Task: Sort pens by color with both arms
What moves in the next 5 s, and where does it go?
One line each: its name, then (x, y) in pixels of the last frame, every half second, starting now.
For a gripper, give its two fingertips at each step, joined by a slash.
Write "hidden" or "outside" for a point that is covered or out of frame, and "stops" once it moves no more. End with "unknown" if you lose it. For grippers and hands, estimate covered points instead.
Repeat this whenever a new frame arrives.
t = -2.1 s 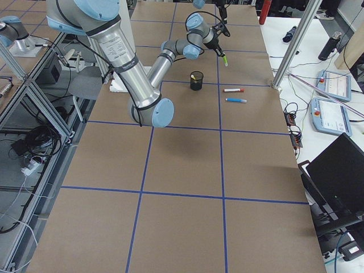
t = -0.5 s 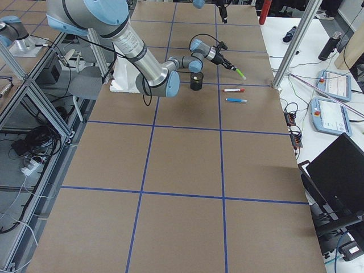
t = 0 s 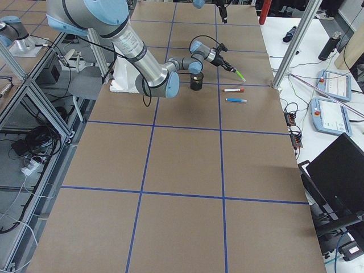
green highlighter pen: (240, 76) (238, 78) (236, 79) stops
robot's left gripper: (224, 21)/(226, 22) (224, 21)/(226, 22) (225, 19)/(228, 20) (219, 23)/(223, 26) (207, 38)/(212, 44) (204, 55)/(210, 62) (199, 65)/(207, 72) (196, 68)/(204, 76) (192, 71)/(199, 78) (192, 71)/(198, 78) (194, 74)/(196, 76)
robot's right gripper: (235, 70)/(235, 71) (233, 68)/(235, 72) (233, 66)/(238, 74) (235, 85)/(240, 96) (236, 109)/(238, 123) (236, 124)/(237, 139) (236, 127)/(236, 143) stops

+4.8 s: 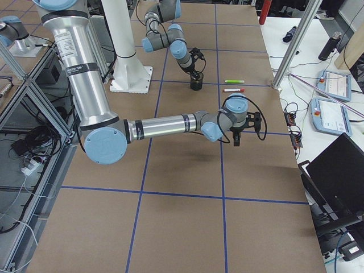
yellow highlighter pen: (196, 81) (196, 81) (196, 81) (196, 81) (196, 81) (196, 81) (196, 81) (196, 81) (197, 76) (204, 66) (217, 56)
robot's left gripper: (192, 72)/(197, 77) (194, 74)/(195, 75) (195, 73)/(195, 73) (194, 71)/(198, 75) (192, 70)/(198, 76) (192, 72)/(196, 76) (192, 73)/(195, 77) (192, 74)/(194, 76) (193, 71)/(194, 73) (198, 58)/(199, 59) (214, 48)/(215, 49)
robot's right gripper: (236, 128)/(236, 144) (236, 128)/(236, 144) (236, 128)/(237, 144) (237, 128)/(237, 144) (237, 127)/(237, 143) (237, 127)/(237, 143) (237, 127)/(237, 143) (238, 126)/(237, 142) (239, 124)/(239, 140) (240, 123)/(239, 138) (241, 120)/(240, 136)

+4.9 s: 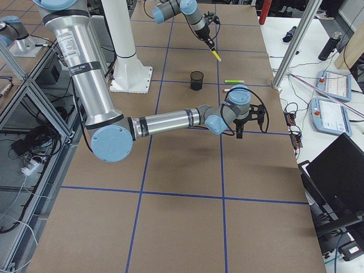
yellow highlighter pen: (216, 56) (225, 59) (233, 63) (242, 66) (241, 69) (238, 73) stops
robot's left gripper: (211, 48)/(212, 50) (231, 53)/(232, 54) (237, 60)/(238, 61) (236, 61)/(237, 62) (235, 63)/(236, 64) (234, 65)/(235, 66) (231, 61)/(234, 66) (226, 49)/(227, 55) (221, 27)/(220, 35) (217, 12)/(215, 18) (211, 3)/(209, 7)
robot's right gripper: (240, 120)/(240, 136) (239, 115)/(239, 131) (238, 109)/(239, 124) (238, 107)/(239, 122) (238, 107)/(240, 122) (240, 108)/(241, 123) (241, 109)/(242, 124) (241, 111)/(243, 126) (242, 123)/(243, 138) (243, 139)/(245, 155) (238, 154)/(241, 172)

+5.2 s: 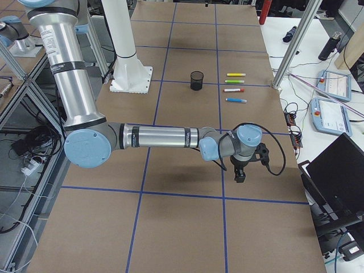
robot's right gripper: (234, 160)/(237, 178) (230, 162)/(233, 180) (229, 162)/(232, 181) (230, 164)/(233, 182) (228, 162)/(231, 181) (226, 162)/(229, 181) (226, 163)/(229, 181) (227, 168)/(229, 187) stops

